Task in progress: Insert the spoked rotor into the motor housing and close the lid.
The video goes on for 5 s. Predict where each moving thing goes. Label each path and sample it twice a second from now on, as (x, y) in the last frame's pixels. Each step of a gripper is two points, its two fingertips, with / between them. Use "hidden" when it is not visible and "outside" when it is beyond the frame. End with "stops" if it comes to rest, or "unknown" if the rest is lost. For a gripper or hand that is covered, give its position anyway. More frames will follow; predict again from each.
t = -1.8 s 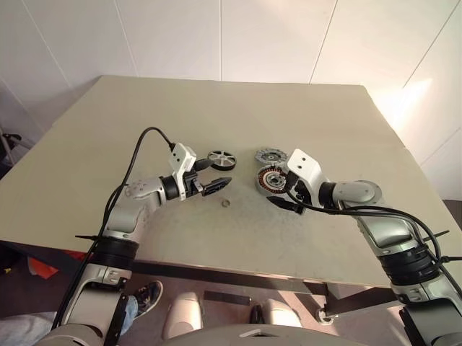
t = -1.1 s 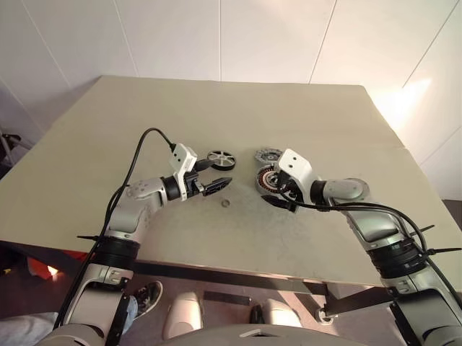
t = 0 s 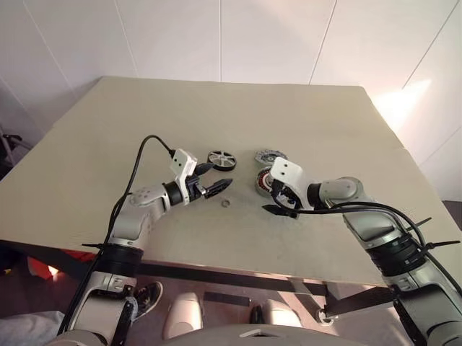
motor housing with copper coils: (273, 182) (278, 188) (273, 190) (274, 188) (271, 179) (263, 181) (256, 182) (254, 185) (258, 187) stops
grey motor lid: (271, 158) (262, 162) (255, 168) (260, 167) (265, 156) (257, 157) (252, 158) (250, 160) (252, 163) stops
left gripper: (214, 164)/(232, 180) (212, 170)/(232, 184) (214, 172)/(235, 185) (214, 174)/(234, 187) (212, 177)/(232, 189) (209, 176)/(230, 188) (207, 176)/(228, 188) (206, 176)/(227, 188) (206, 177)/(227, 188) (206, 177)/(227, 189) (214, 177)/(233, 192)
right gripper: (262, 207)/(274, 180) (274, 219)/(280, 188) (272, 214)/(276, 185) (271, 203)/(274, 175) (262, 190)/(268, 167) (252, 191)/(258, 166) (245, 192)/(250, 167) (243, 195)/(248, 169) (248, 199)/(253, 173) (250, 204)/(257, 175) (250, 177)/(263, 158)

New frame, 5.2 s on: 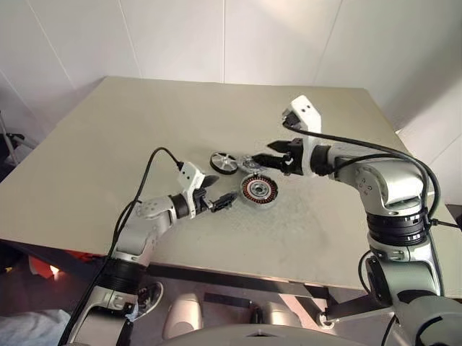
small metal ring: (228, 205) (226, 205) (227, 205) (227, 205) (228, 207) (227, 203) (245, 177) (255, 181) (261, 190) stops
left gripper: (219, 177)/(238, 194) (227, 190)/(241, 213) (226, 193)/(238, 213) (226, 195)/(237, 213) (231, 203)/(236, 211) (229, 200)/(234, 206) (247, 174)/(251, 180) (258, 178)/(261, 184) (265, 185)/(268, 191) (246, 176)/(250, 183) (222, 167)/(227, 173)
right gripper: (251, 157)/(266, 146) (293, 145)/(313, 139) (289, 146)/(309, 140) (288, 146)/(308, 141) (287, 146)/(307, 140) (287, 145)/(307, 140) (287, 144)/(307, 138) (289, 144)/(309, 138) (292, 145)/(313, 140) (280, 157)/(300, 151) (264, 171)/(284, 165)

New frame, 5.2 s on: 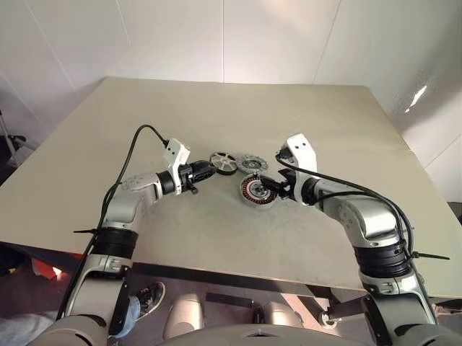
left gripper: (213, 164)/(217, 169) (213, 165)/(218, 171) (213, 166)/(218, 171) (212, 167)/(218, 173) (212, 169)/(218, 175) (211, 170)/(217, 175) (210, 171)/(217, 176) (211, 172)/(217, 177) (210, 173)/(217, 178) stops
right gripper: (258, 177)/(278, 171) (265, 186)/(284, 176) (262, 188)/(280, 176) (257, 188)/(276, 175) (255, 187)/(273, 175) (251, 189)/(269, 176) (255, 183)/(272, 170) (256, 182)/(273, 170) (255, 189)/(270, 178) stops

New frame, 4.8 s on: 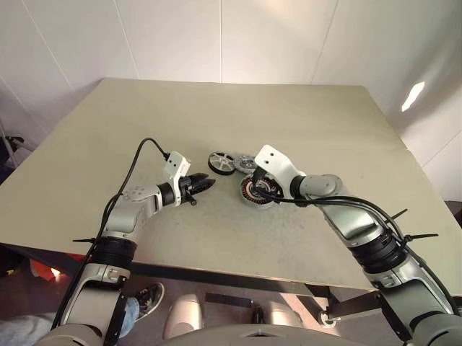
left gripper: (209, 174)/(216, 180) (209, 174)/(215, 180) (209, 174)/(215, 180) (209, 174)/(215, 180) (209, 174)/(215, 180) (209, 174)/(215, 180) (209, 174)/(215, 180) (209, 174)/(215, 180) (208, 174)/(215, 179) (207, 173)/(215, 178) (218, 170)/(222, 173)
right gripper: (252, 189)/(267, 178) (257, 188)/(271, 177) (257, 178)/(273, 168) (254, 190)/(269, 179) (259, 177)/(272, 167) (259, 179)/(264, 174) (256, 186)/(260, 183) (258, 185)/(261, 182) (256, 181)/(260, 178) (258, 169)/(262, 166) (267, 156)/(271, 153)

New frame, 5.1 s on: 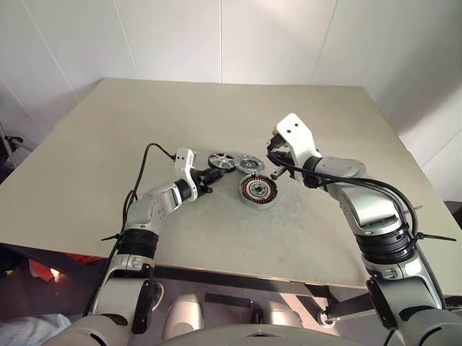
spoked rotor: (222, 163) (224, 162) (223, 162) (219, 162) (236, 163) (261, 183) (262, 187) stops
left gripper: (220, 169)/(224, 172) (219, 160)/(221, 164) (218, 155)/(220, 159) (215, 159)/(217, 163) (231, 160)/(233, 164) (257, 177)/(259, 181) (244, 171)/(246, 175) (218, 164)/(220, 166) (214, 163)/(216, 165) (214, 167)/(215, 170) (212, 171)/(214, 173)
right gripper: (269, 153)/(273, 150) (271, 154)/(275, 151) (273, 156)/(277, 153) (281, 159)/(284, 156) (302, 164)/(305, 161) (308, 168)/(310, 165) (304, 168)/(307, 165) (286, 176)/(289, 172) (272, 181)/(274, 177) (280, 175)/(282, 172) (282, 186)/(283, 182)

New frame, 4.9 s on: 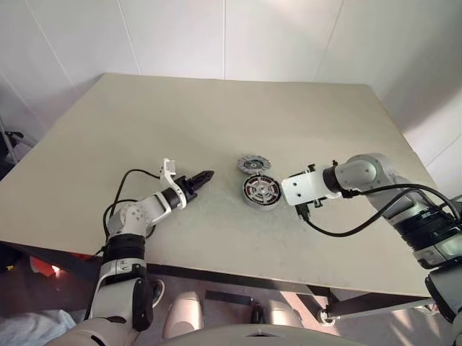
spoked rotor: (262, 190) (260, 189) (261, 187) (266, 184) (249, 187) (235, 190) (240, 191) (239, 192) (238, 192) (238, 192) (234, 192)
motor housing with copper coils: (261, 192) (260, 191) (261, 189) (266, 186) (249, 189) (235, 192) (240, 193) (239, 195) (238, 195) (238, 195) (234, 194)
grey motor lid: (254, 164) (253, 164) (258, 164) (287, 165) hidden (271, 191) (277, 192) (276, 192) (275, 192) (273, 190) (269, 186)
left gripper: (213, 171)/(214, 173) (210, 172)/(212, 174) (209, 174)/(211, 176) (210, 173)/(211, 175) (208, 174)/(209, 176) (206, 174)/(208, 177) (214, 176)/(215, 178) (219, 177)/(219, 180) (217, 177)/(218, 180) stops
right gripper: (283, 185)/(284, 182) (276, 190)/(278, 183) (273, 197)/(275, 180) (267, 199)/(271, 179) (248, 199)/(255, 182) (236, 196)/(243, 185) (282, 188)/(282, 185) (276, 208)/(278, 205) (274, 205)/(277, 202) (268, 195)/(271, 187) (268, 191)/(265, 177)

